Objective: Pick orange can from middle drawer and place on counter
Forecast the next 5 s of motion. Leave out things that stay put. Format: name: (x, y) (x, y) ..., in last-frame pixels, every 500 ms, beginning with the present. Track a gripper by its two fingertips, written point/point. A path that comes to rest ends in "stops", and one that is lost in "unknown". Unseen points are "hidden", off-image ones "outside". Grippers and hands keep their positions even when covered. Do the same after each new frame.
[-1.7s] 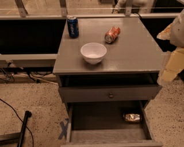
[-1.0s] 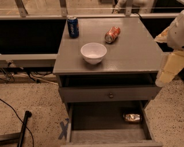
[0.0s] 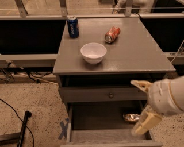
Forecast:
robot gripper with yellow fingers: (131, 82)/(134, 134) (142, 86)/(143, 136) (152, 91)/(153, 138) (160, 94)/(160, 139) (153, 98)/(156, 140) (151, 105)/(152, 144) (146, 107)/(149, 143) (140, 105)/(145, 139) (136, 106)/(141, 137) (134, 108)/(138, 136) (133, 107)/(137, 134)

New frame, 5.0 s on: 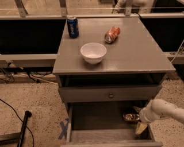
metallic orange can: (133, 118) (132, 118) (132, 118) (133, 116) (138, 114) (145, 110) (149, 103) (154, 87) (158, 76) (160, 68) (159, 66)
robot gripper with yellow fingers: (133, 107)/(137, 134) (132, 111)/(134, 127) (132, 112)/(132, 124) (133, 110)/(133, 122) (138, 108)/(139, 121) (142, 104)/(146, 118) (146, 95)/(151, 110) (151, 80)/(157, 95) (154, 69)/(162, 84) (157, 61)/(164, 76) (156, 59)/(163, 74)

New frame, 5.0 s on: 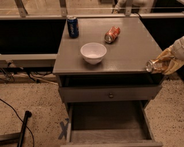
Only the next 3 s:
metallic orange can: (159, 66) (158, 64) (158, 63) stops
robot gripper with yellow fingers: (156, 59)/(163, 74) (155, 57)/(161, 72) (155, 57)/(160, 72) (155, 56)/(159, 72) (154, 55)/(158, 71) (153, 52)/(161, 73) (152, 45)/(169, 79)

